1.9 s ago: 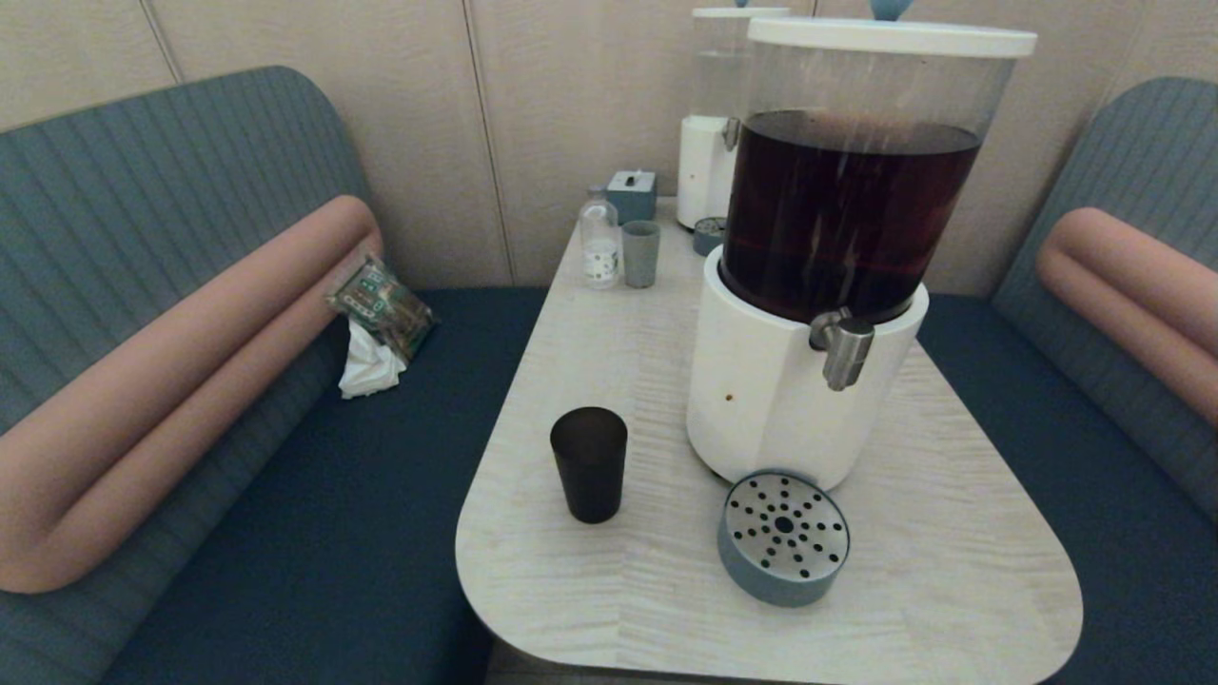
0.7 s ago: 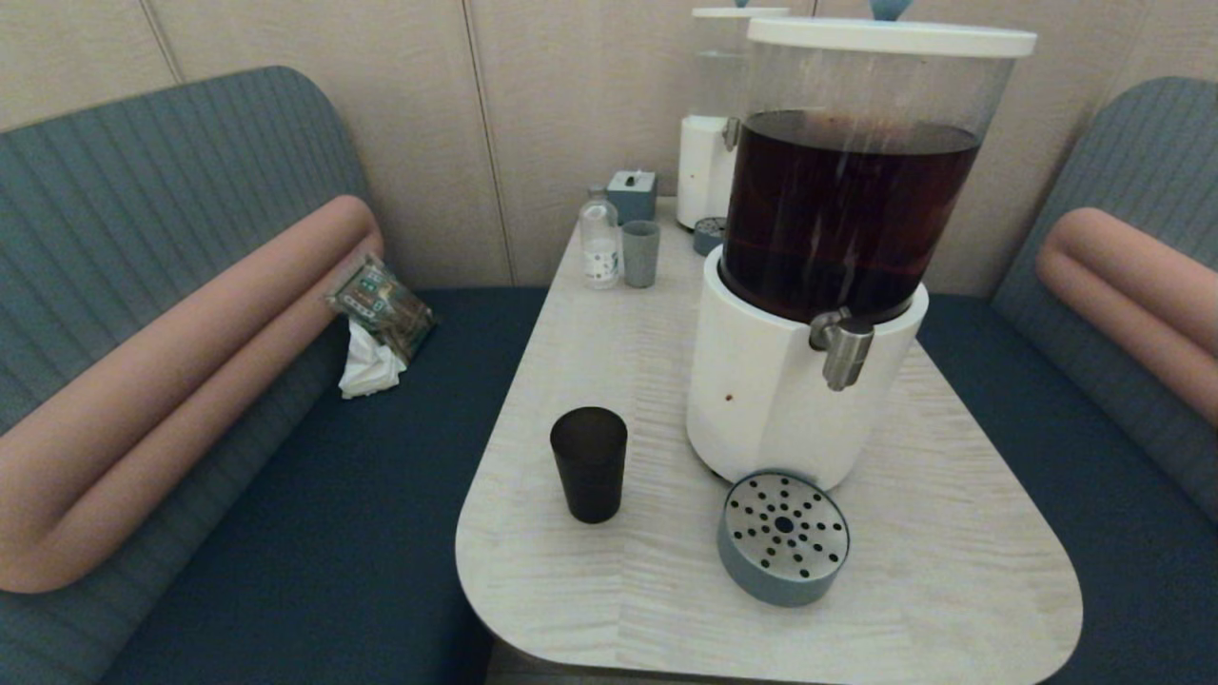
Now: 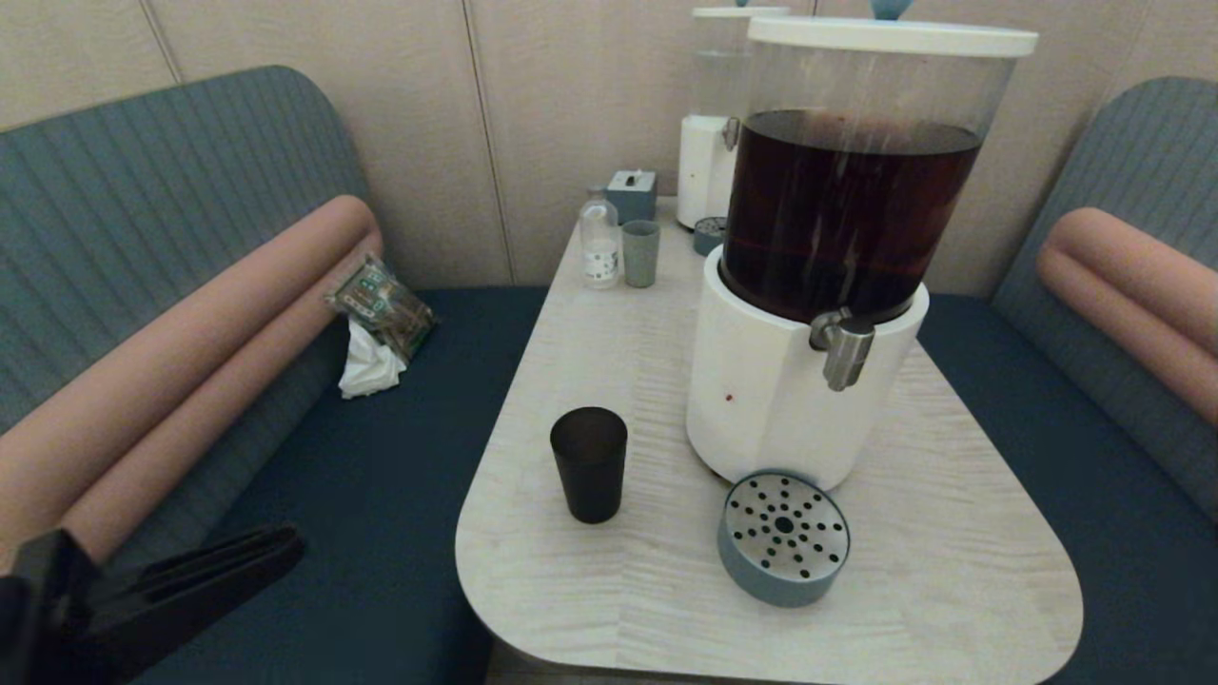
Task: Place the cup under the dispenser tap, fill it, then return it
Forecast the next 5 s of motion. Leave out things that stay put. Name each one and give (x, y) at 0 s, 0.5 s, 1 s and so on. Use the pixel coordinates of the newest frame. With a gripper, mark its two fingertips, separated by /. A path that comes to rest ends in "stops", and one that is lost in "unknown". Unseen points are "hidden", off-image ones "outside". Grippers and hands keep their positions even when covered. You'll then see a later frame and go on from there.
robot's left gripper: (295, 530)/(295, 532) (371, 465)/(372, 467) (388, 479)/(389, 481) (397, 490)/(398, 491) (404, 489)/(415, 502) (413, 463)/(448, 496) (460, 449)/(492, 498) (510, 436)/(539, 492) (545, 440)/(574, 497) (573, 429)/(604, 486) (584, 425)/(617, 480)

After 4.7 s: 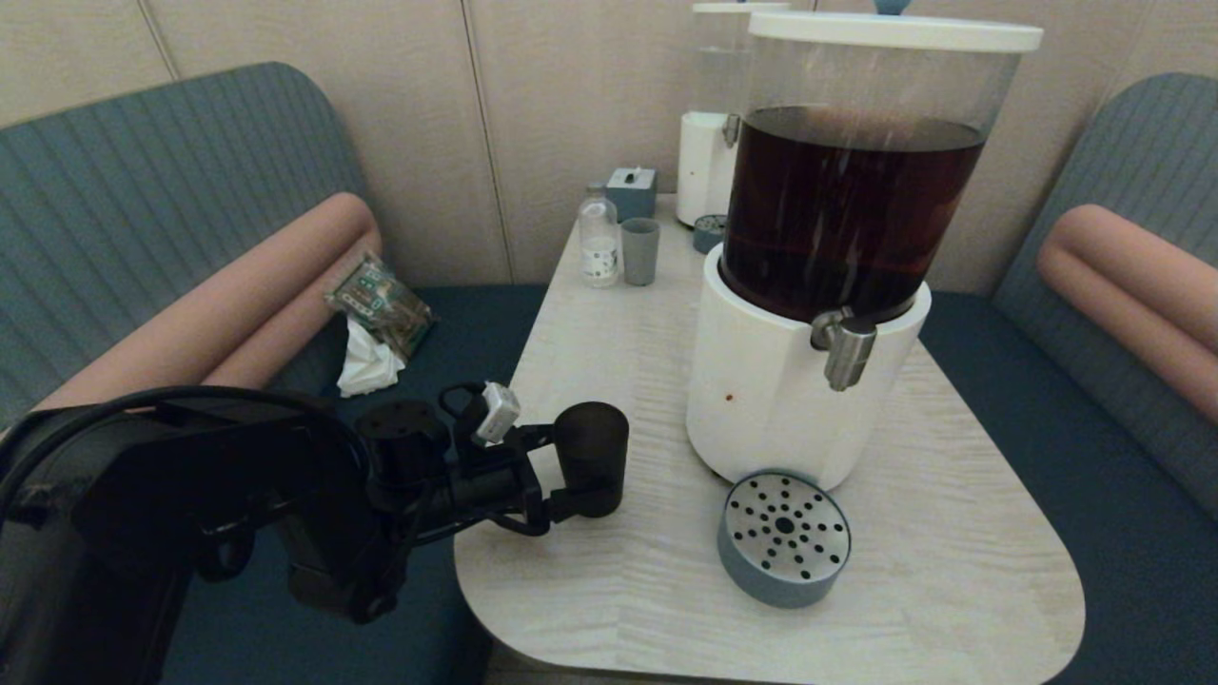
black cup: (592, 457) (590, 452) (585, 444) (578, 440) (635, 444) (703, 451) (753, 459) (779, 460) (786, 470) stops
robot's left gripper: (581, 426)/(615, 481) (583, 422)/(618, 476) (588, 429)/(610, 462) (586, 424)/(606, 456) (633, 419)/(656, 460) (706, 429)/(735, 477) (755, 441)/(786, 490) (775, 443)/(807, 490) (783, 449)/(814, 493) stops

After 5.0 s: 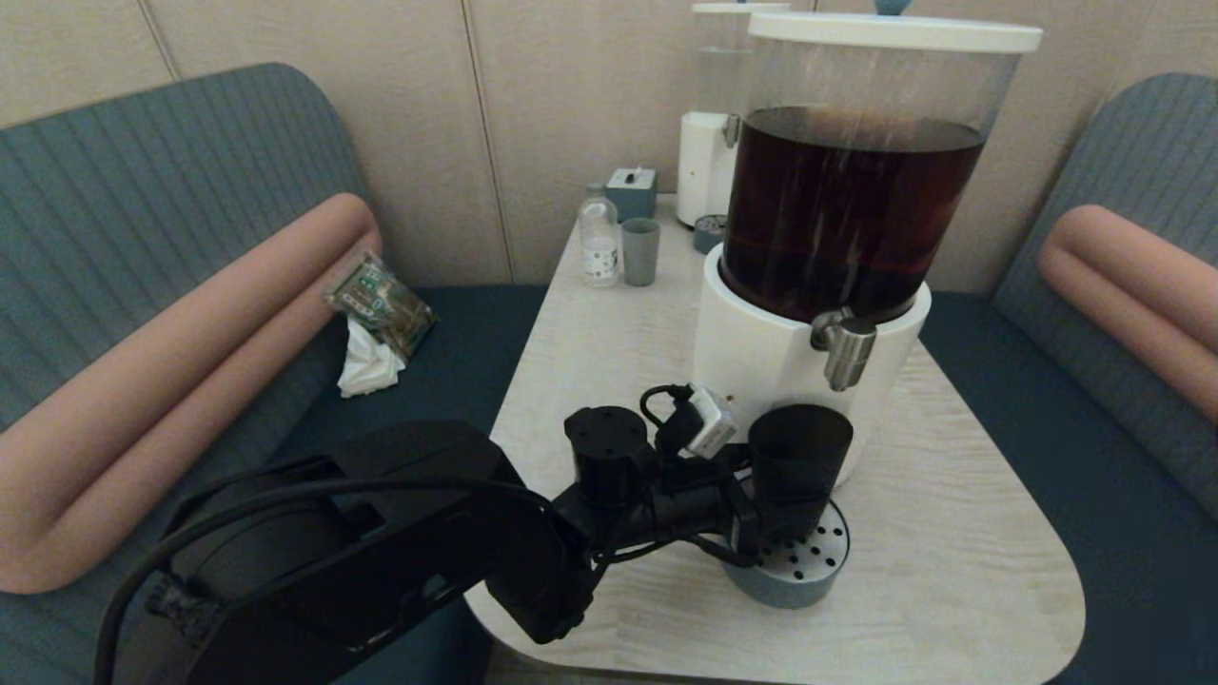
robot's left gripper: (789, 450)/(821, 492) (784, 454)/(824, 508) (784, 449)/(839, 520) (793, 442)/(854, 521) (780, 453)/(844, 538) (764, 453)/(831, 535) (742, 423)/(814, 498) (709, 427)/(784, 508) (656, 439)/(732, 523) (636, 454)/(712, 542) (619, 449)/(698, 533)

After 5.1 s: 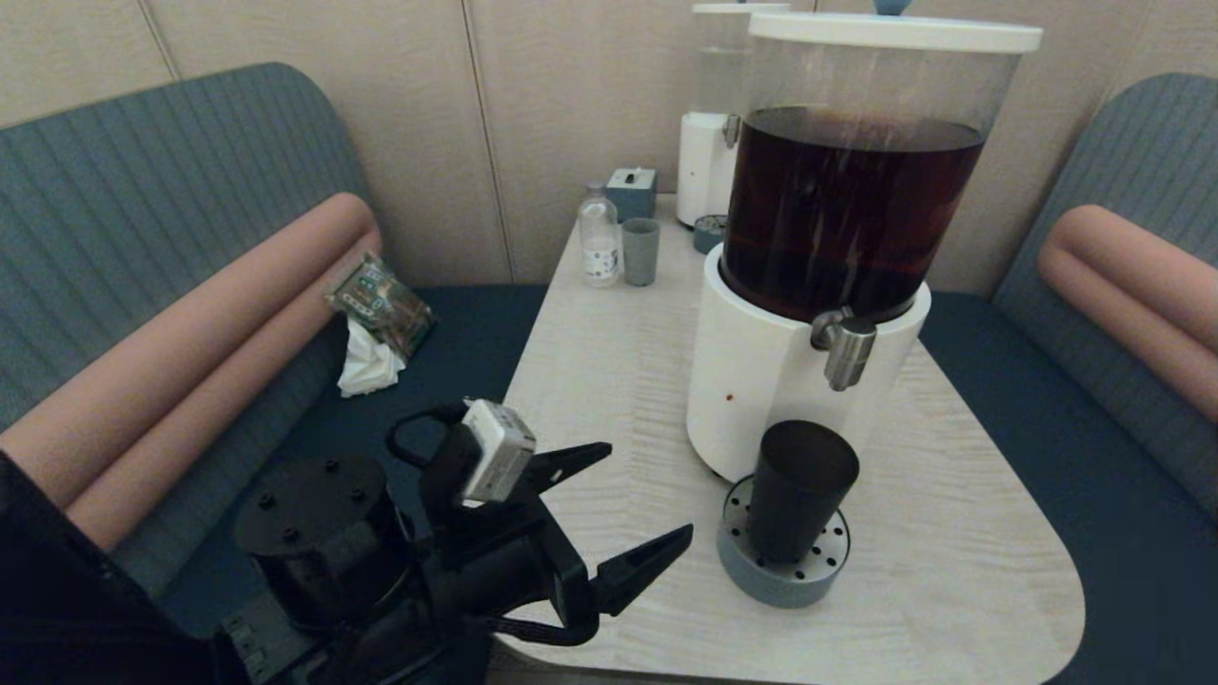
robot's left gripper: (609, 445)/(689, 528) (451, 389)/(546, 438) (200, 329)/(321, 361) (76, 429)/(180, 468) (115, 438)/(118, 439) (26, 407)/(29, 408) (278, 505)/(279, 508) (491, 474)/(491, 476) (628, 453)/(629, 454) (685, 469)/(686, 470) (734, 481)/(735, 482)

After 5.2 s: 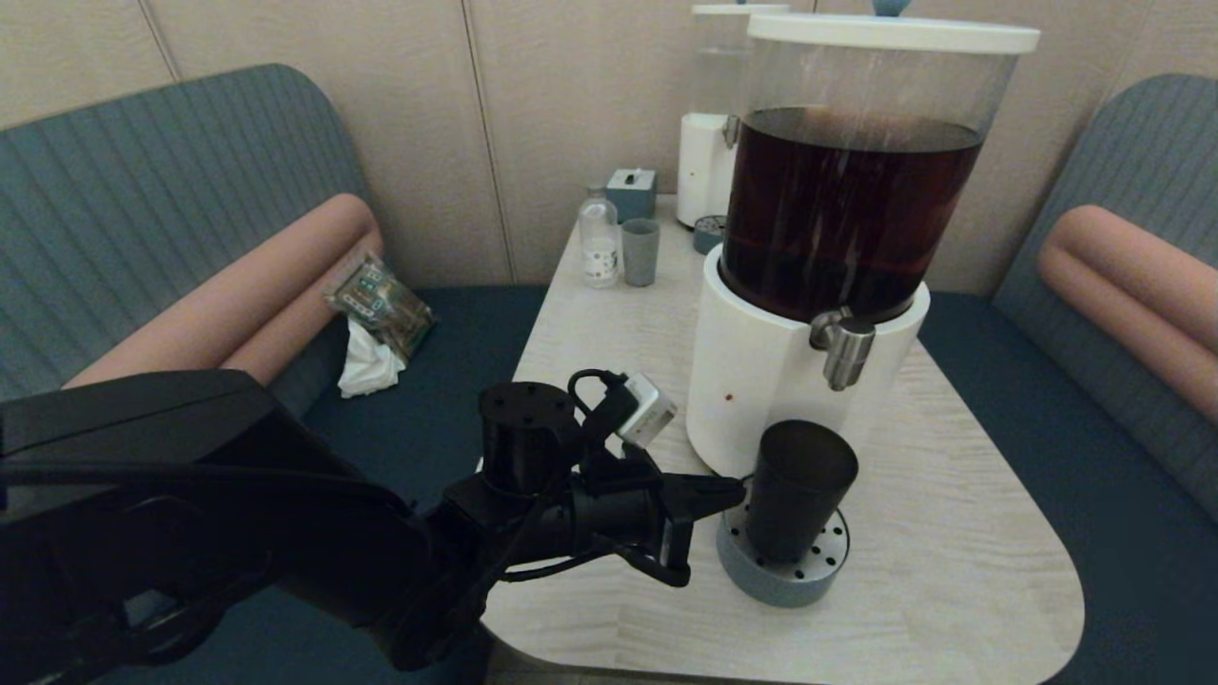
robot's left gripper: (742, 485)/(743, 486) (758, 483)/(760, 485) (767, 489)/(768, 490) (757, 508)/(758, 509) (751, 518)/(752, 519) (763, 532)/(764, 534) (767, 524)/(768, 526) (770, 514)/(772, 515) (772, 506)/(773, 507) (772, 508)/(773, 510) (752, 514)/(753, 516)

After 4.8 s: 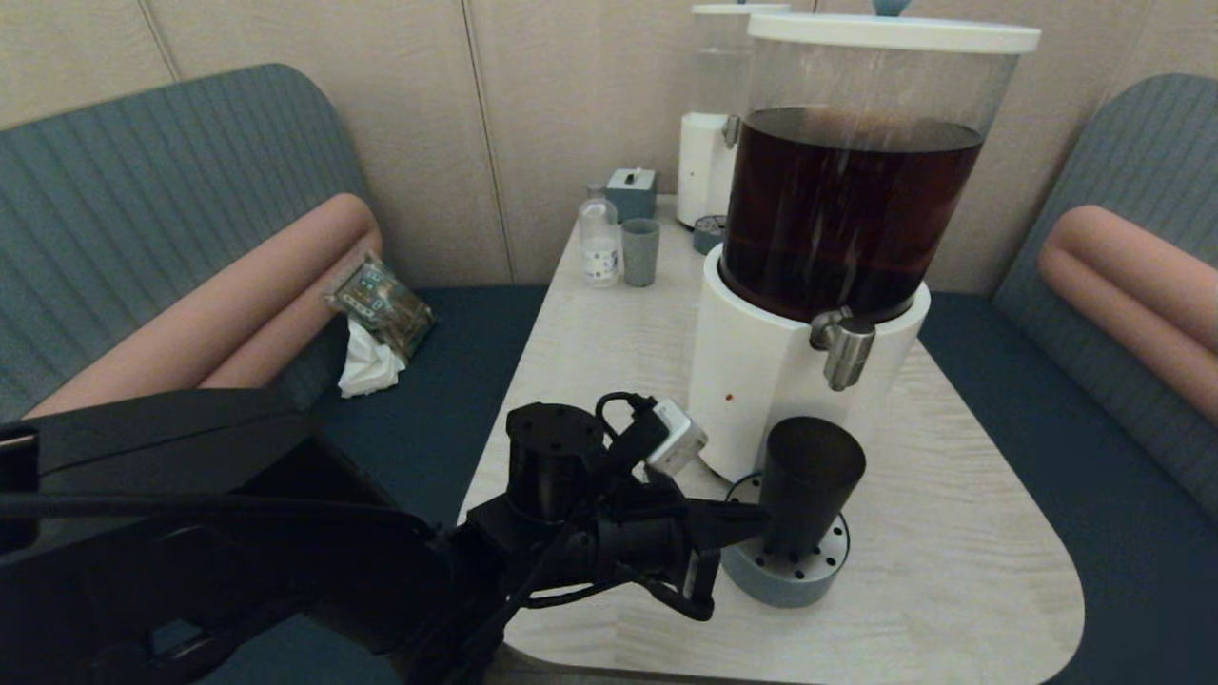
robot's left gripper: (766, 513)/(767, 515) (685, 477)/(687, 479) (434, 337)/(436, 337) (208, 298)/(210, 298) outside outside outside outside outside stops

